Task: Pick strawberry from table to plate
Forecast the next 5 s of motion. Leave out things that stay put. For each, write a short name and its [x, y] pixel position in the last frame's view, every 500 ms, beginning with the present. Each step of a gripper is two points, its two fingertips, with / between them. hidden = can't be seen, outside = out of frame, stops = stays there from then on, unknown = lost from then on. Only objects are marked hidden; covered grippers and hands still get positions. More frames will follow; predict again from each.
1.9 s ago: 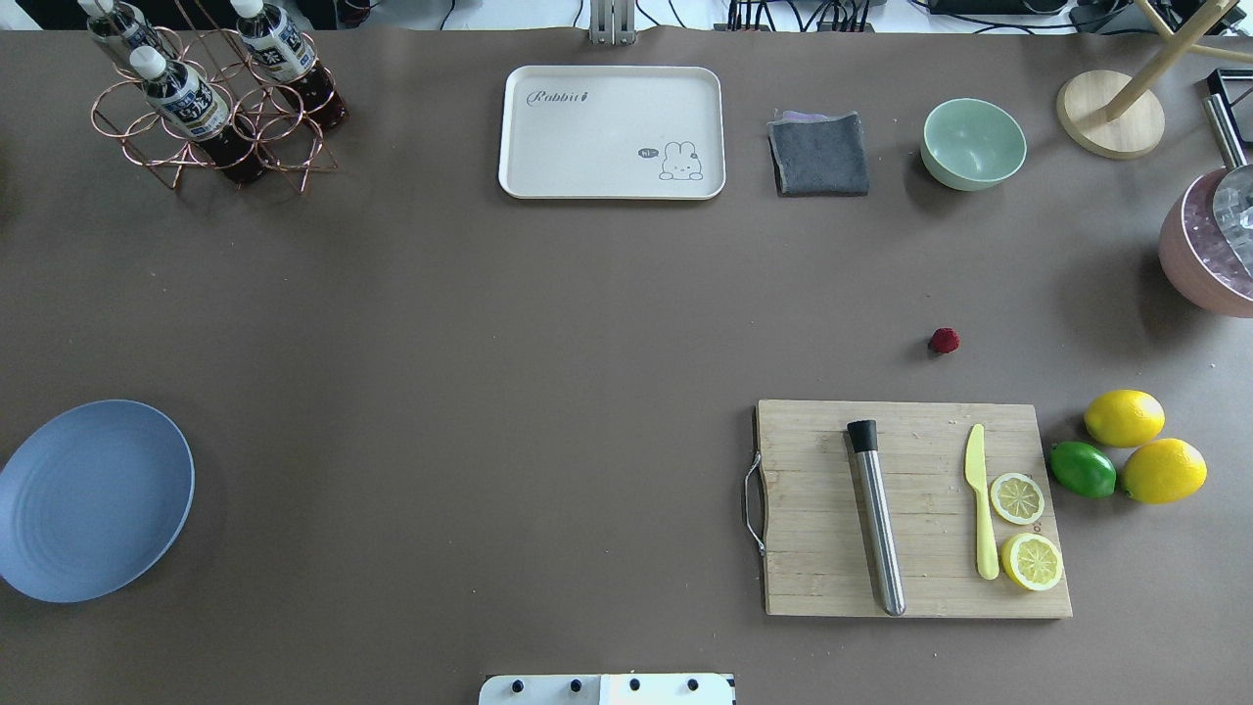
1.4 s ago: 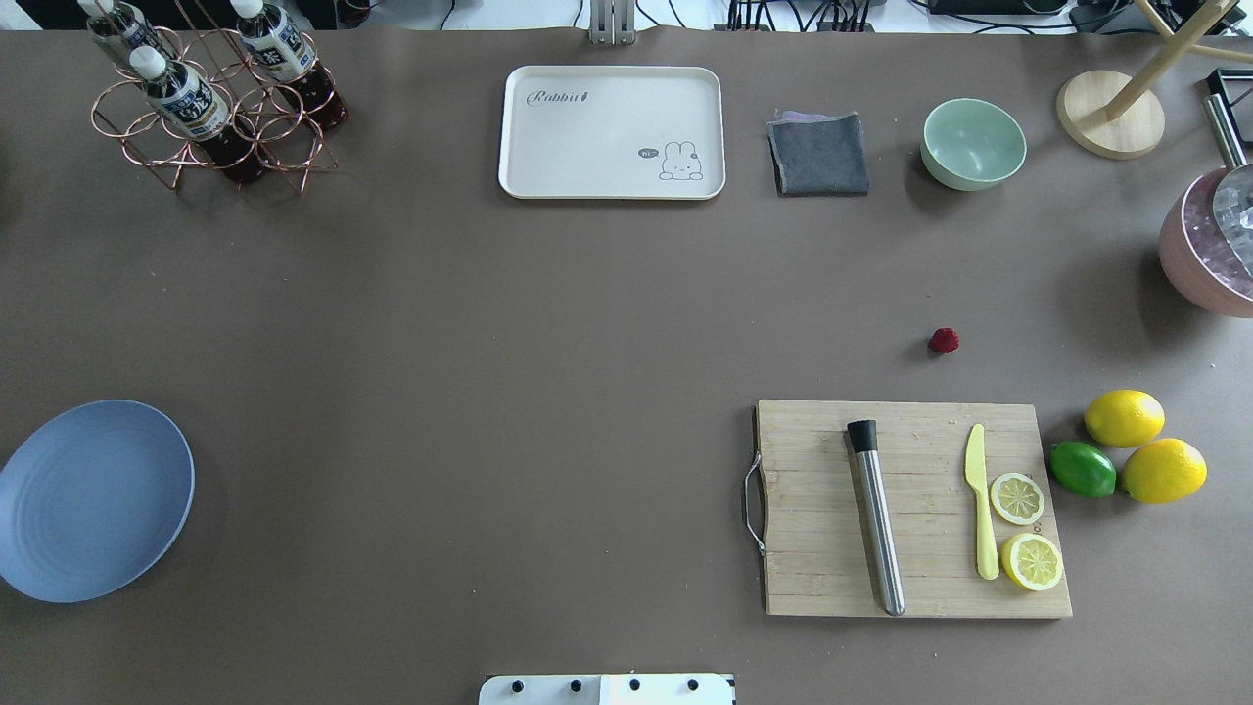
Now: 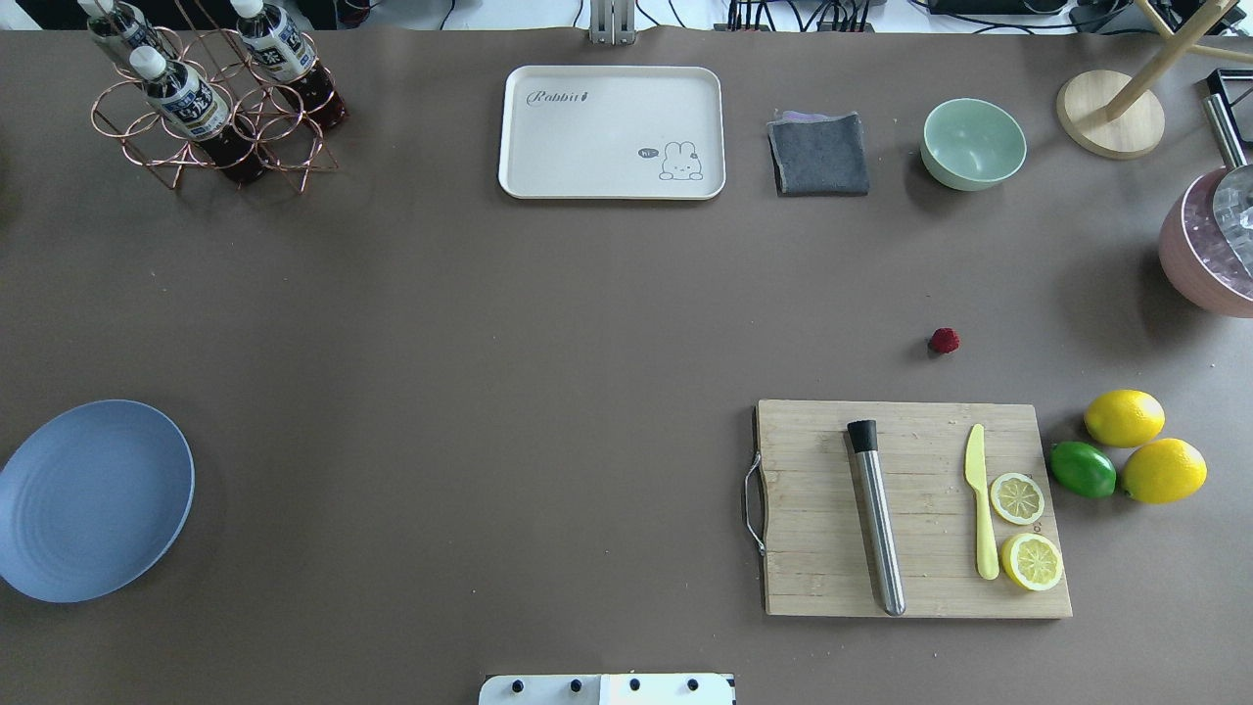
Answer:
blue plate: [92, 501] [92, 501] [92, 501] [92, 501] [92, 501] [92, 501] [92, 501] [109, 472] [134, 453] [237, 376] [376, 321]
robot's left gripper: outside outside outside outside outside outside/[30, 428] [4, 445]/[47, 447] [26, 451]/[41, 452] [41, 446]/[45, 446] [137, 387]/[140, 386] [282, 343]/[285, 342]
robot's right gripper: outside outside outside outside outside [1245, 294]/outside [1240, 296]/outside [1232, 297]/outside [1215, 281]/outside [1088, 253]/[1157, 246] [975, 279]/[1043, 266]

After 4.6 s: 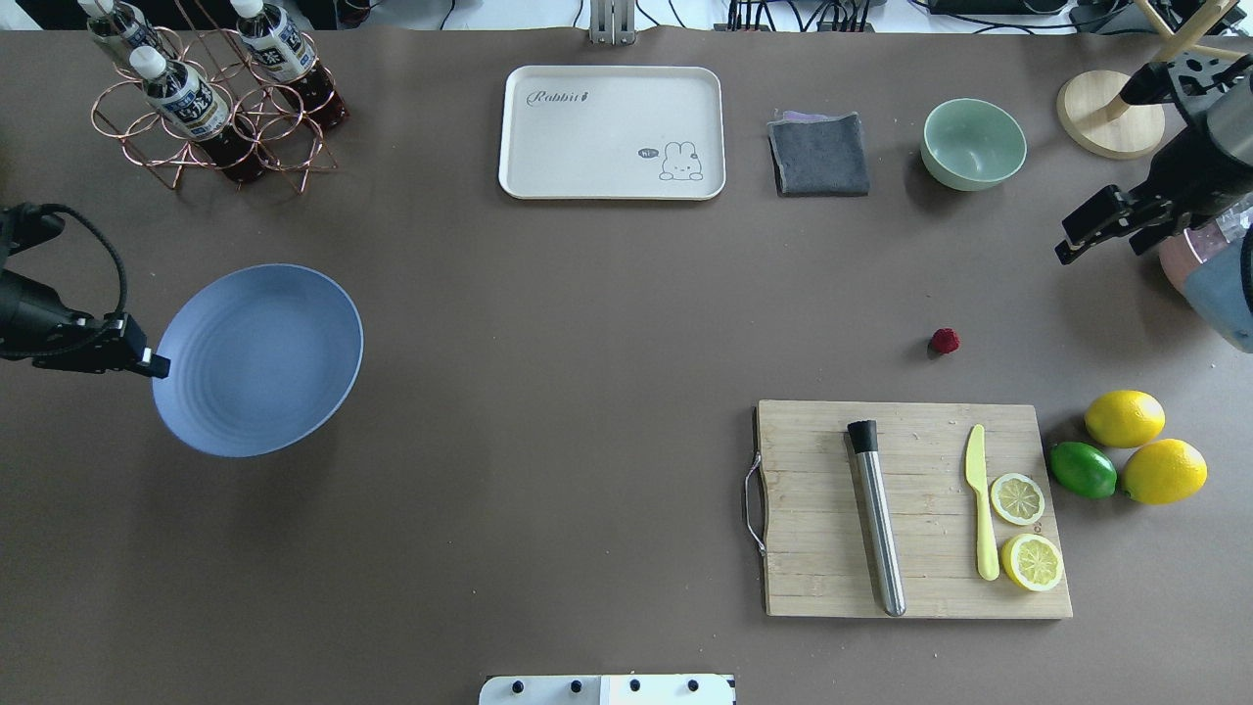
blue plate: [258, 360] [392, 323] [474, 330] [535, 341] [542, 357] [545, 371] [546, 382] stops
red strawberry: [944, 341] [944, 341] [944, 341] [944, 341] [944, 341] [944, 339] [914, 332] [823, 323] [697, 333] [583, 362] [541, 373]
robot's left gripper: [163, 370]/[166, 370] [314, 344]/[316, 343] [419, 340]/[421, 339] [436, 360]/[439, 359] [445, 381]/[448, 379] [449, 386]/[451, 385] [437, 396]/[471, 385] [388, 382]/[451, 360] [283, 333]/[346, 316] [214, 317]/[277, 303] [196, 321]/[259, 306]
robot's right gripper: [1063, 257]/[1132, 248] [956, 284]/[1022, 271] [910, 313]/[966, 303] [915, 323]/[969, 313] [915, 339]/[966, 329] [916, 348]/[950, 342] [927, 332]/[949, 328] [851, 310]/[875, 307] [680, 332]/[706, 332] [557, 371]/[583, 373] [527, 374]/[555, 377]

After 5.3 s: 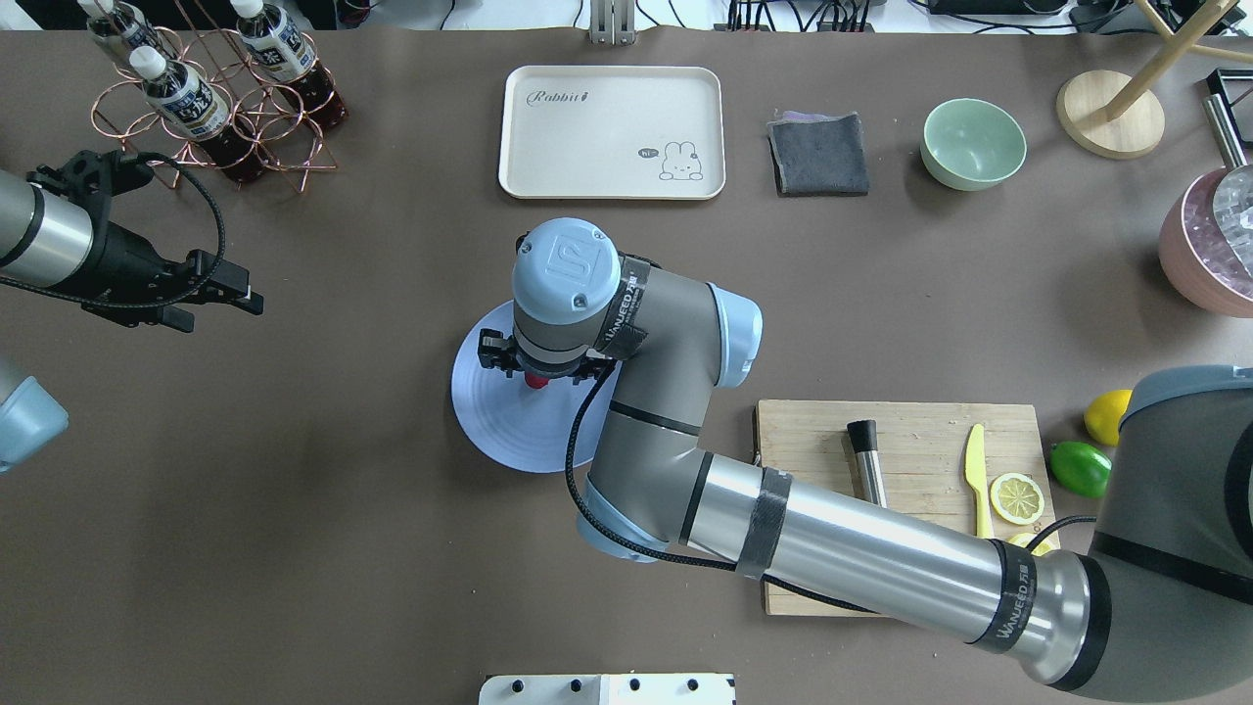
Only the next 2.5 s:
robot's left gripper: [193, 322]/[257, 307] [144, 303]/[211, 290] outside/[5, 253] outside outside outside
robot's right gripper: [518, 369]/[573, 375] [653, 308]/[728, 311] [976, 228]/[1048, 221] outside outside outside

